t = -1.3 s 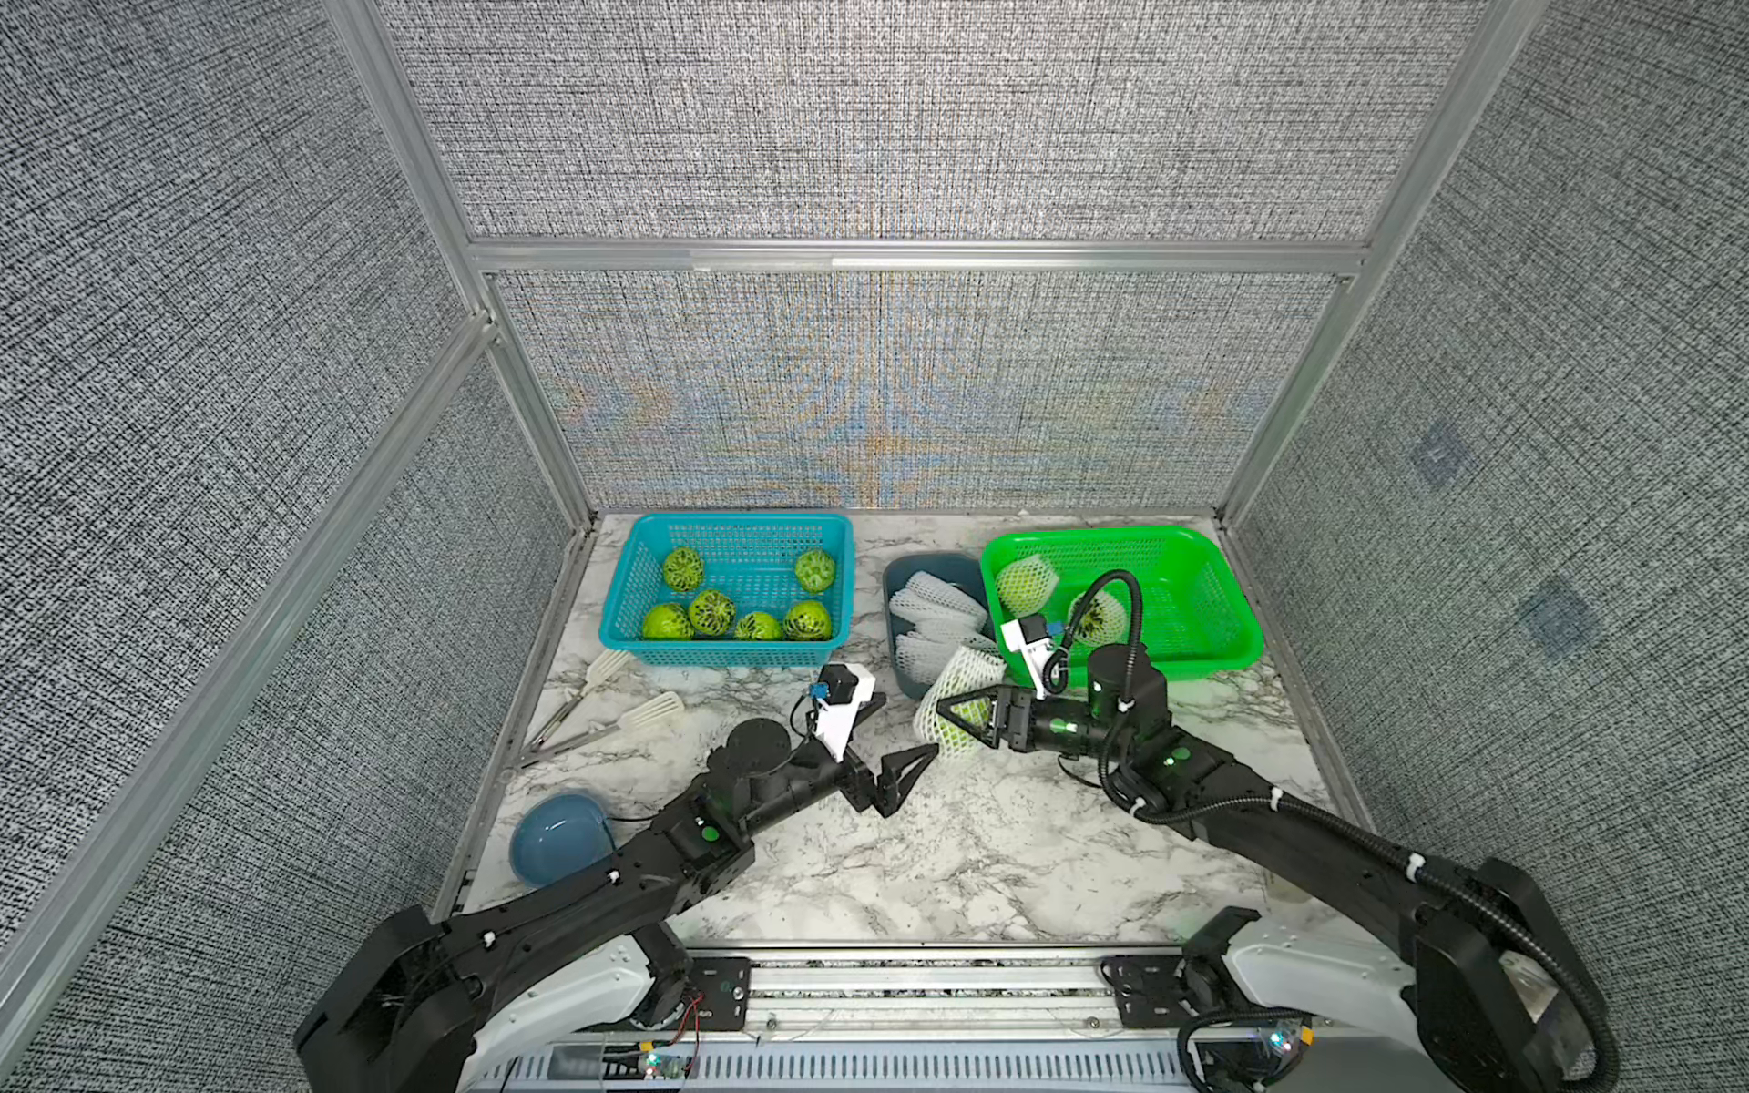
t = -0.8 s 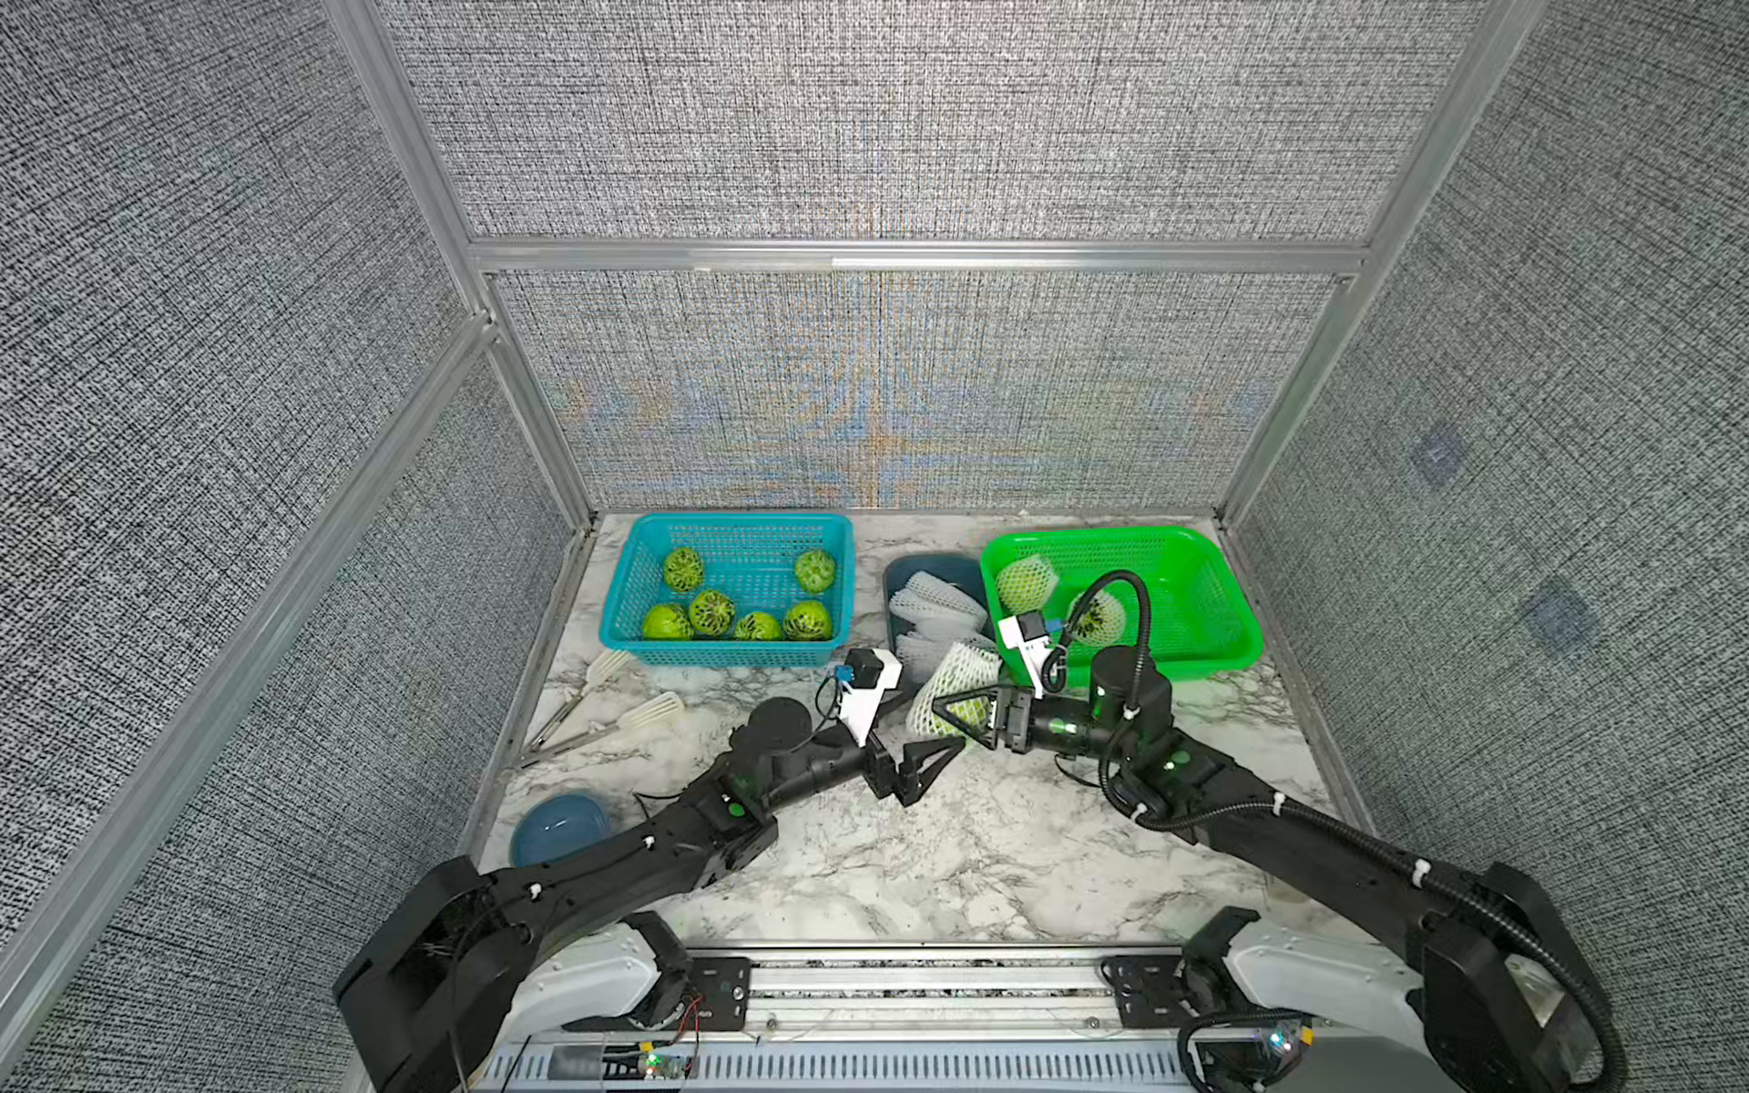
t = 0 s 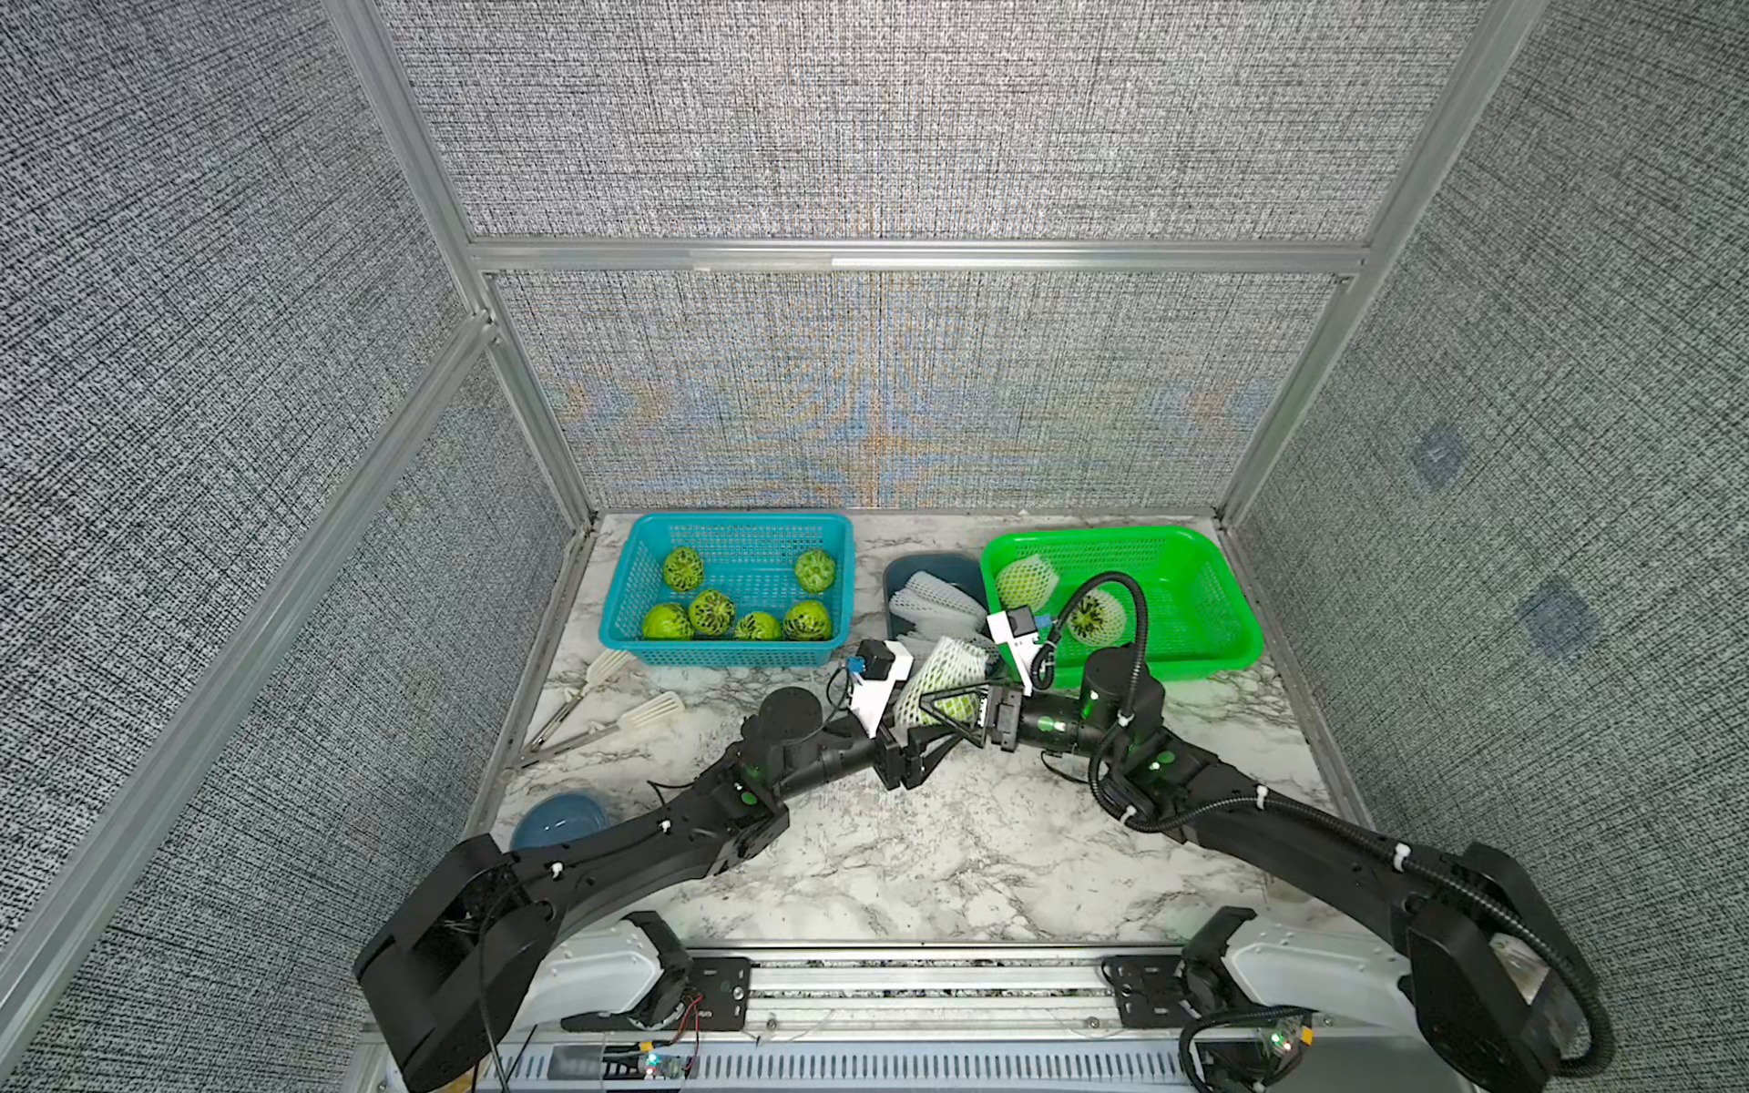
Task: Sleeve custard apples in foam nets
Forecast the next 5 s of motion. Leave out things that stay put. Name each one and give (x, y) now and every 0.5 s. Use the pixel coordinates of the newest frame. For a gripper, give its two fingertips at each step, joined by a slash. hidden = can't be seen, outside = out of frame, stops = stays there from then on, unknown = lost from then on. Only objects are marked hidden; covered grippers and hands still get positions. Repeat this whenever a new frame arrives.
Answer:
custard apple in white foam net: (946, 686) (946, 676) (978, 638) (1048, 582) (1104, 557) (1127, 569) (1140, 590) (1149, 612) (1164, 639) stops
robot's left gripper: (935, 688)/(967, 726) (936, 685)/(968, 720) (952, 652)/(987, 686) (1028, 569)/(1066, 602) (1086, 556)/(1122, 581) (1122, 585)/(1158, 606) (1123, 594)/(1161, 613) (1125, 602)/(1167, 624) (1121, 597)/(1171, 623) (1117, 561)/(1171, 593) (976, 463)/(1052, 500)
robot's right gripper: (921, 701)/(934, 697) (933, 695)/(950, 690) (1016, 675)/(1043, 669) (1199, 642)/(1247, 637) (1253, 634)/(1318, 638) (1223, 640)/(1293, 644) (1218, 649)/(1288, 651) (1219, 652)/(1290, 653) (1211, 653)/(1284, 653) (1211, 642)/(1287, 645) (1176, 610)/(1260, 607)

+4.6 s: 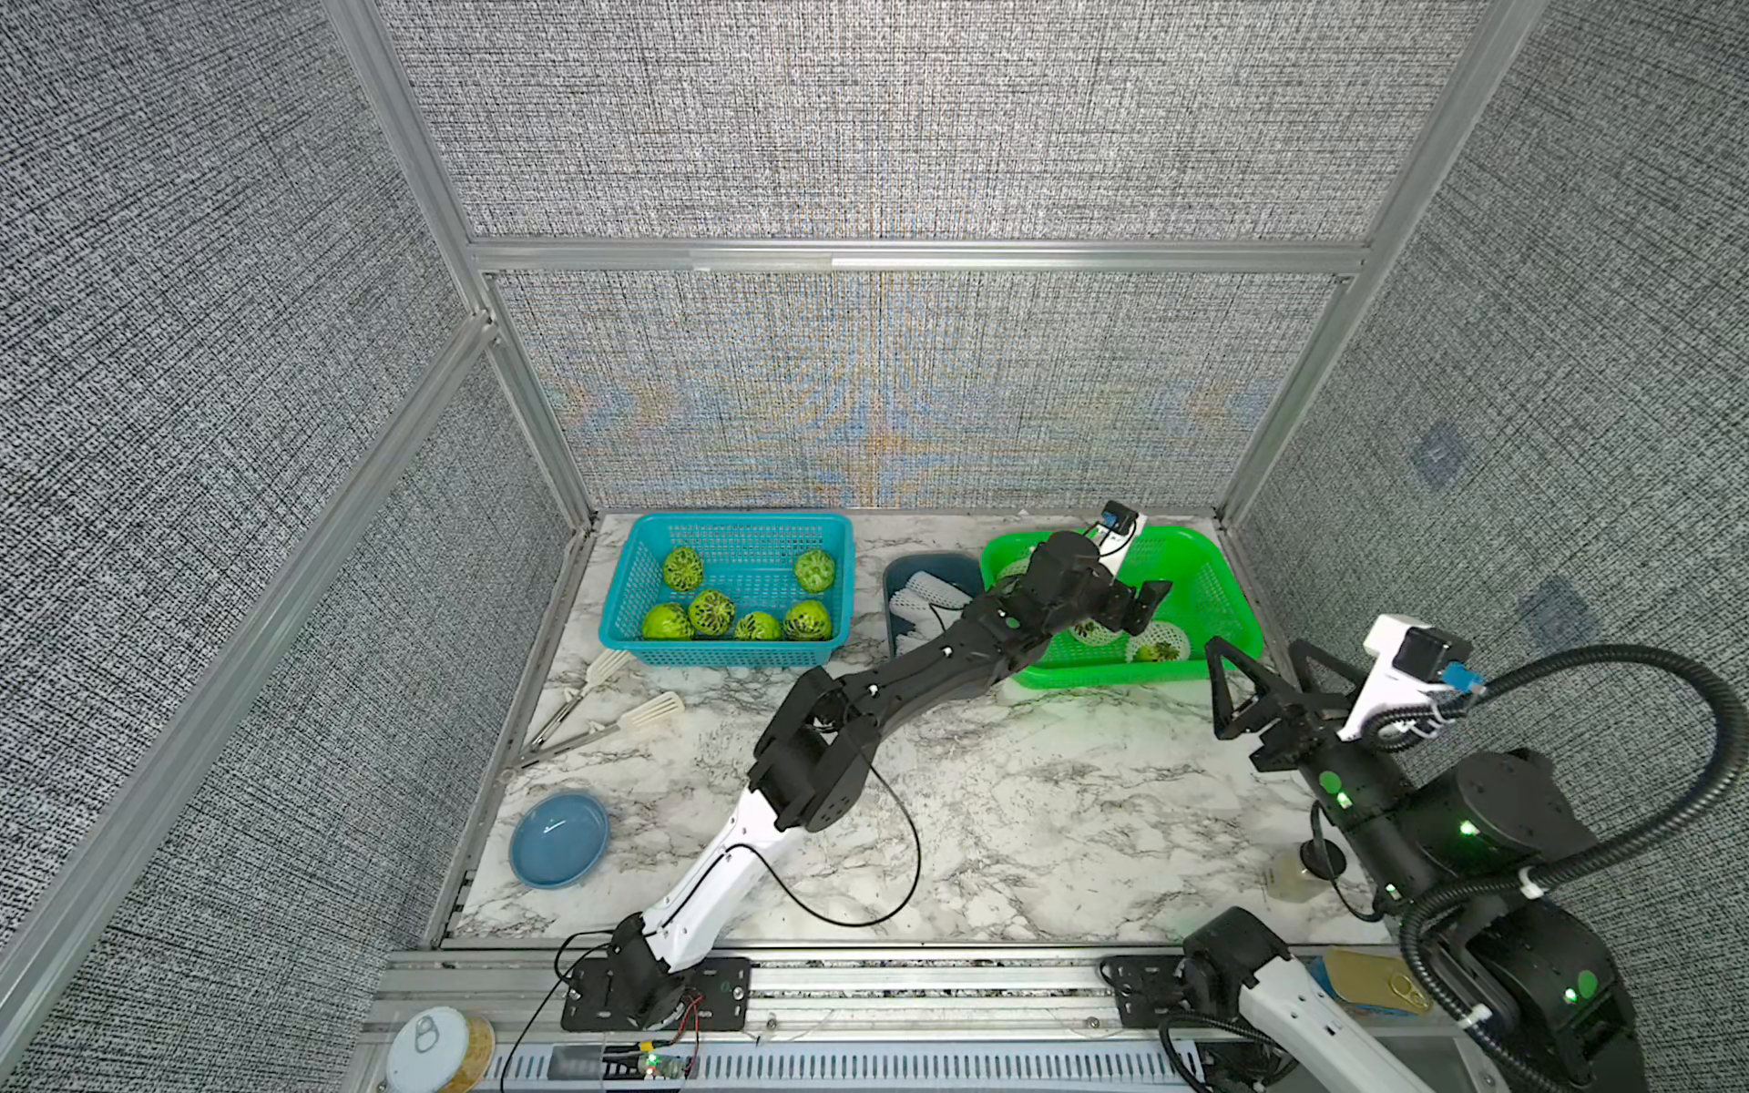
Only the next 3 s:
robot's left gripper: (1113, 548)/(1169, 581) (938, 458)/(1017, 494) (647, 573)/(733, 572) (620, 673)/(692, 658) (626, 667)/(697, 658) stops
robot's right gripper: (1212, 638)/(1289, 641) (1165, 610)/(1249, 603) (1105, 650)/(1187, 638) (1147, 702)/(1224, 716) (1135, 674)/(1206, 685) (1130, 654)/(1200, 663) (1130, 655)/(1199, 664)

